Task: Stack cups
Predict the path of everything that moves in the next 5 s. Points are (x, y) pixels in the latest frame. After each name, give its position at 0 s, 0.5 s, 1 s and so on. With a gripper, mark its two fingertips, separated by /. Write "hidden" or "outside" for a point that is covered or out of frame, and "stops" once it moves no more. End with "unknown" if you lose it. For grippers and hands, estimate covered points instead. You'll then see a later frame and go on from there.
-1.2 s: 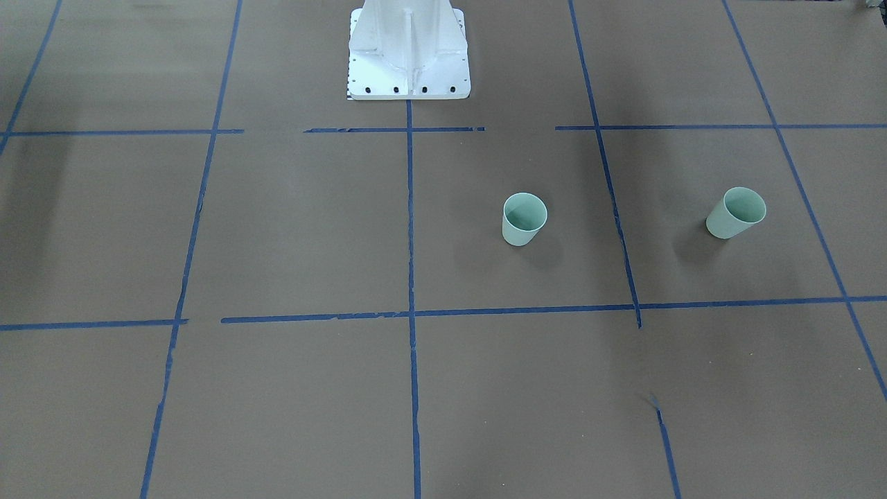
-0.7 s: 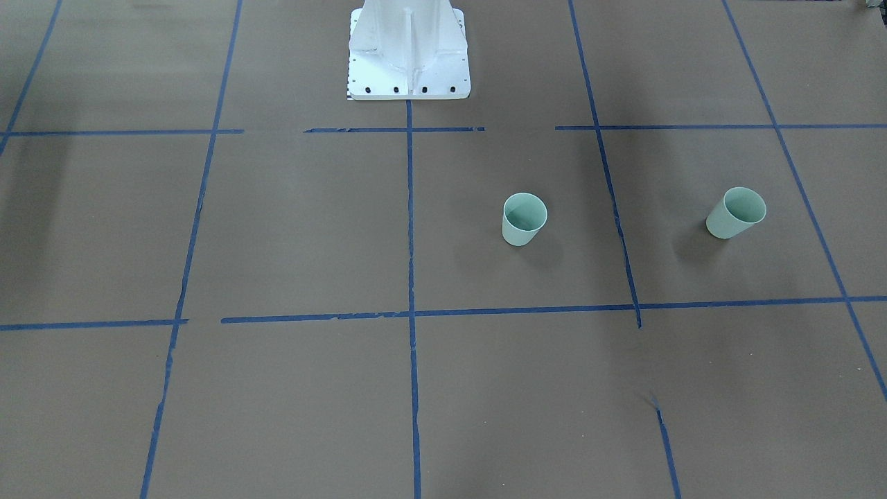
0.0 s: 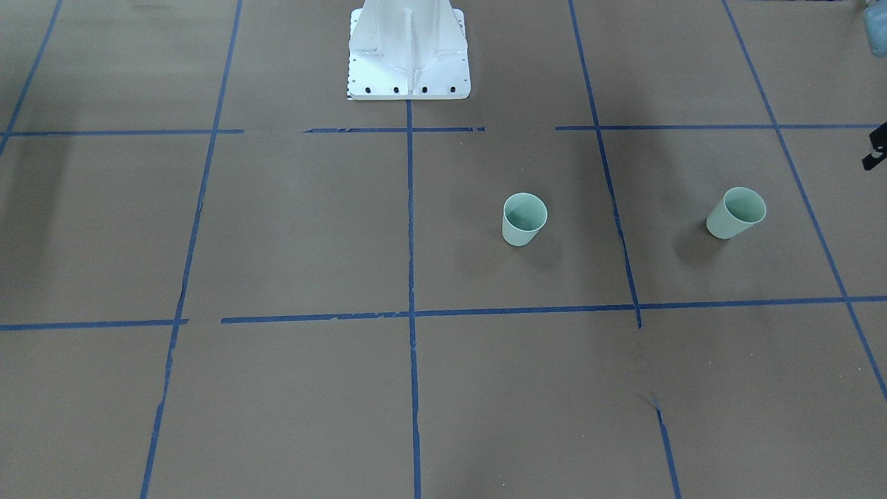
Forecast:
mint green cup: (736, 213) (736, 213) (736, 213) (736, 214) (739, 215) (727, 208) (710, 202) (640, 201) (570, 199) (540, 203) (528, 211)
robot's left gripper: outside/(866, 166) (818, 196)/(771, 191) (803, 207)/(758, 206) (789, 209)/(749, 208) (764, 211)/(761, 211) (759, 208)/(758, 208) (741, 199)/(739, 200) (656, 205)/(655, 205) (576, 193)/(575, 193) (561, 189)/(560, 189) (563, 188)/(550, 192)

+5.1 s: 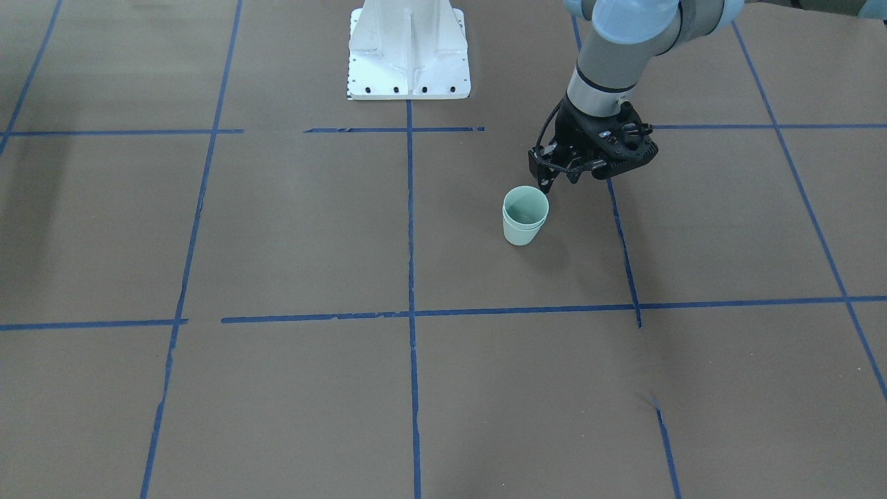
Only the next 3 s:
robot's left gripper: (563, 188)/(548, 193) (586, 181)/(539, 191) (720, 195)/(665, 193) outside/(833, 170) outside outside outside

